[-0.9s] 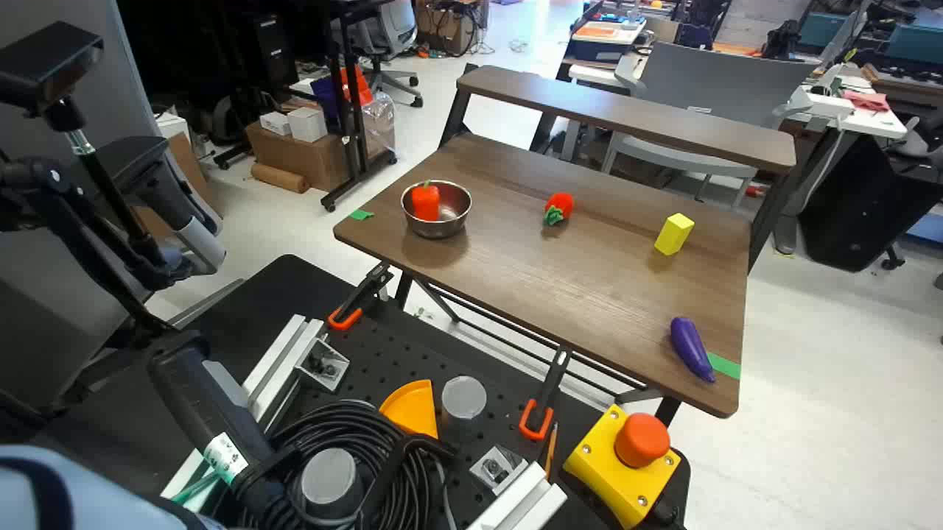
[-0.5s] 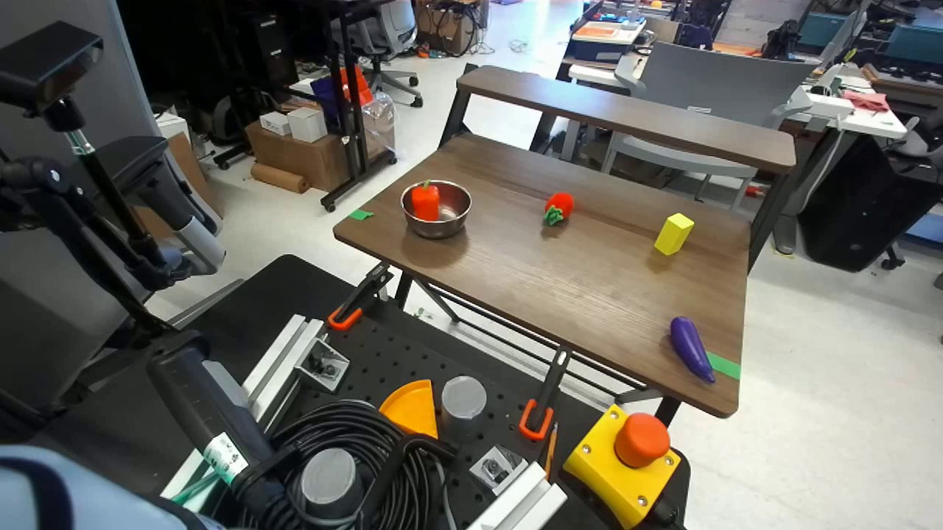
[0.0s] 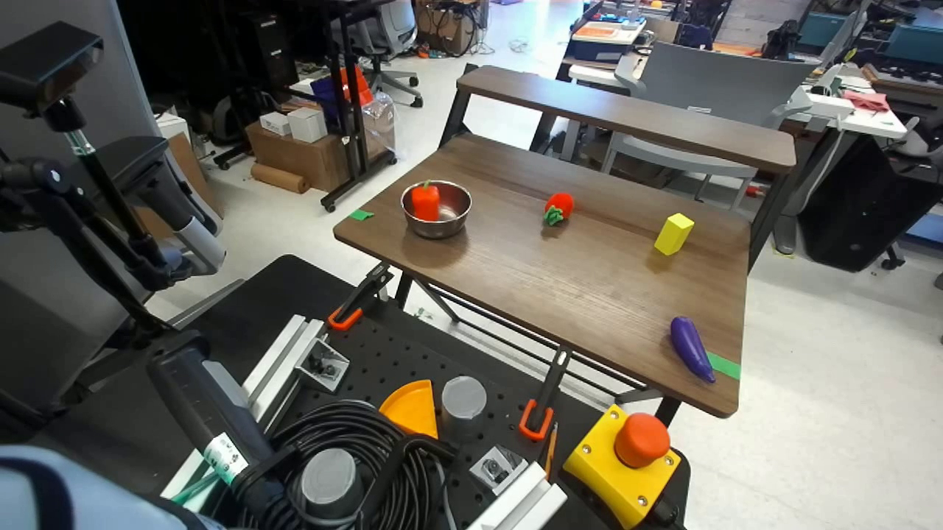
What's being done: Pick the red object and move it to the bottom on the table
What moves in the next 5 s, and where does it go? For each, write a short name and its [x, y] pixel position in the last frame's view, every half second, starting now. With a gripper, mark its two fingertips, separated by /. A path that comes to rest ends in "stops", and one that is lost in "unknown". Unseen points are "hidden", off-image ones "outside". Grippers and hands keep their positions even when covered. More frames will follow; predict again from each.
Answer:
red plush strawberry: [558, 209] [558, 209] [558, 209] [558, 209] [558, 209] [558, 209] [557, 208] [545, 202] [534, 203] [527, 253] [545, 275]
gripper: outside outside [593, 24]/[518, 25] [603, 108]/[541, 101] [589, 169]/[539, 155] [582, 198]/[537, 182] [572, 214]/[544, 204] [557, 201]/[549, 199] [536, 209]/[530, 207] [530, 263]/[523, 260] [558, 282]/[539, 276]

